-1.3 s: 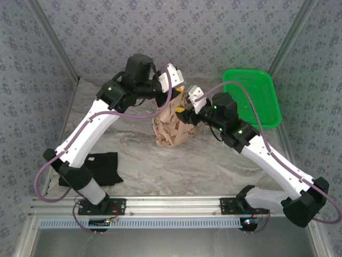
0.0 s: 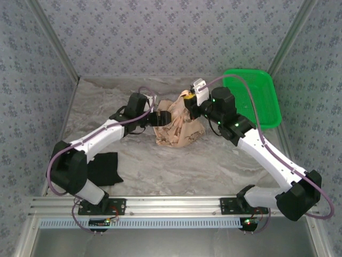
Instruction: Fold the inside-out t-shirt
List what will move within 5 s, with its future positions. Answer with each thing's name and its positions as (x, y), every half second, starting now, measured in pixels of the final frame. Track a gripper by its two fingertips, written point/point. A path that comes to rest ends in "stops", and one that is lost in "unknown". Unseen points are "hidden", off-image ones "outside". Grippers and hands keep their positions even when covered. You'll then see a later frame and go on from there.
peach patterned t-shirt: (178, 123) (178, 125) (177, 127) (176, 128) (175, 129) (175, 129) (175, 129) (174, 111) (179, 102) (189, 106) (176, 86)
robot's left gripper: (159, 118)/(171, 118) (168, 115)/(168, 115) (166, 109)/(166, 109) (165, 111)/(165, 111) (161, 110)/(161, 110) (162, 127)/(171, 128) (159, 125)/(161, 125) (153, 89)/(154, 89) (157, 52)/(158, 52) (148, 46)/(149, 47) (151, 30)/(151, 30)
robot's right gripper: (185, 97)/(185, 97) (187, 104)/(191, 102) (187, 121)/(197, 115) (187, 125)/(195, 118) (197, 126)/(199, 125) (193, 111)/(193, 110) (191, 111)/(192, 111) (203, 96)/(204, 96) (216, 56)/(216, 56) (227, 51)/(227, 51) (213, 29)/(214, 29)

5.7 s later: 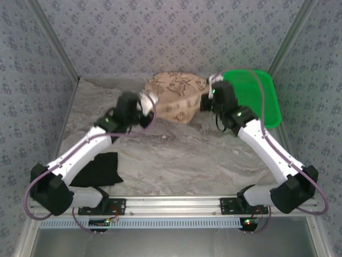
peach patterned t-shirt: (176, 96) (177, 119) (177, 122) (176, 124) (176, 126) stops
robot's left gripper: (153, 110)/(153, 110) (144, 155)/(154, 163) (163, 138)/(173, 144) (169, 144)/(169, 144) (165, 144)/(172, 147) (173, 142)/(174, 143) (166, 136)/(168, 136) (165, 135)/(171, 137) (173, 145)/(178, 148) (168, 136)/(169, 136) (167, 146)/(172, 147)
robot's right gripper: (205, 95)/(206, 95) (201, 159)/(209, 158) (187, 142)/(195, 140) (202, 149)/(202, 149) (190, 139)/(196, 139) (188, 142)/(188, 142) (189, 153)/(190, 153) (196, 145)/(203, 144) (184, 150)/(190, 148) (193, 141)/(194, 141) (185, 147)/(191, 144)

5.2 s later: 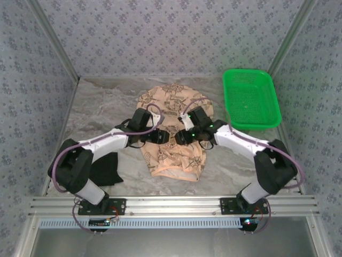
robot's left gripper: (163, 137)/(169, 138) (164, 141)/(164, 141) (163, 149)/(167, 151) (169, 149)/(175, 153) (171, 151)/(171, 151) (169, 149)/(170, 150) (172, 146)/(177, 149) (174, 147)/(175, 148) (167, 146)/(171, 148) (170, 141)/(174, 145) (176, 148)/(180, 152)
robot's right gripper: (177, 139)/(183, 137) (179, 141)/(179, 141) (188, 150)/(192, 149) (180, 145)/(185, 142) (178, 148)/(184, 145) (187, 143)/(187, 143) (181, 149)/(187, 145) (181, 149)/(185, 147) (182, 136)/(183, 136) (181, 144)/(182, 143) (193, 152)/(199, 150)

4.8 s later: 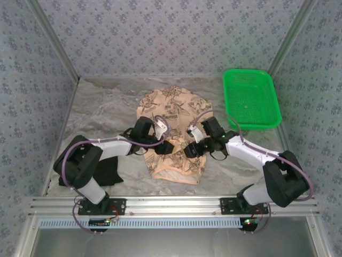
peach patterned t-shirt: (175, 132) (175, 132) (175, 132) (175, 132) (176, 139) stops
robot's left gripper: (172, 145)/(176, 148) (178, 149)/(178, 149) (178, 145)/(178, 145) (177, 146)/(177, 146) (167, 145)/(170, 146) (173, 157)/(177, 163) (177, 157)/(177, 158) (178, 158)/(178, 159) (179, 159)/(179, 159) (173, 159)/(174, 161) (167, 146)/(170, 149)
robot's right gripper: (184, 153)/(188, 151) (191, 152)/(199, 149) (181, 152)/(188, 149) (186, 146)/(187, 146) (178, 158)/(178, 158) (181, 156)/(181, 156) (185, 151)/(187, 150) (190, 155)/(195, 149) (184, 158)/(186, 155) (186, 154)/(186, 154) (191, 165)/(191, 165)

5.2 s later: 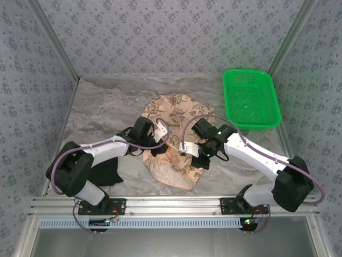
robot's left gripper: (168, 147)/(169, 148) (164, 150)/(164, 151) (177, 144)/(180, 152) (176, 146)/(176, 146) (171, 142)/(174, 146) (170, 138)/(173, 143) (175, 146)/(178, 151) (176, 144)/(178, 148) (174, 138)/(174, 138) (168, 134)/(169, 134) (170, 133)/(170, 133)
robot's right gripper: (192, 165)/(192, 165) (195, 160)/(195, 160) (193, 158)/(193, 157) (195, 155)/(196, 155) (192, 147)/(193, 144) (190, 161)/(192, 150) (184, 151)/(184, 150) (178, 141)/(178, 140) (183, 152)/(185, 143) (175, 157)/(177, 148) (175, 156)/(177, 148)

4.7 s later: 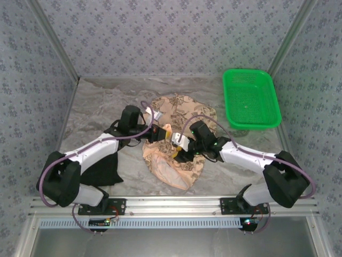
peach patterned t-shirt: (177, 139) (177, 139) (177, 139) (177, 139) (177, 139) (177, 139) (178, 137) (179, 133) (180, 128) (180, 124) (179, 119)
robot's left gripper: (169, 134)/(169, 134) (170, 134)/(170, 134) (171, 134)/(171, 135) (160, 128)/(170, 132) (180, 149)/(181, 167) (189, 173)/(183, 185) (192, 178)/(192, 178) (196, 137)/(196, 137) (191, 122)/(191, 123) (193, 117)/(193, 117) (190, 116)/(190, 116)
robot's right gripper: (173, 157)/(174, 150) (178, 159)/(180, 150) (176, 155)/(177, 150) (178, 148)/(184, 135) (215, 118)/(232, 123) (220, 122)/(236, 130) (224, 124)/(239, 133) (216, 139)/(229, 147) (183, 160)/(197, 161) (166, 150)/(180, 147) (177, 149)/(178, 149)

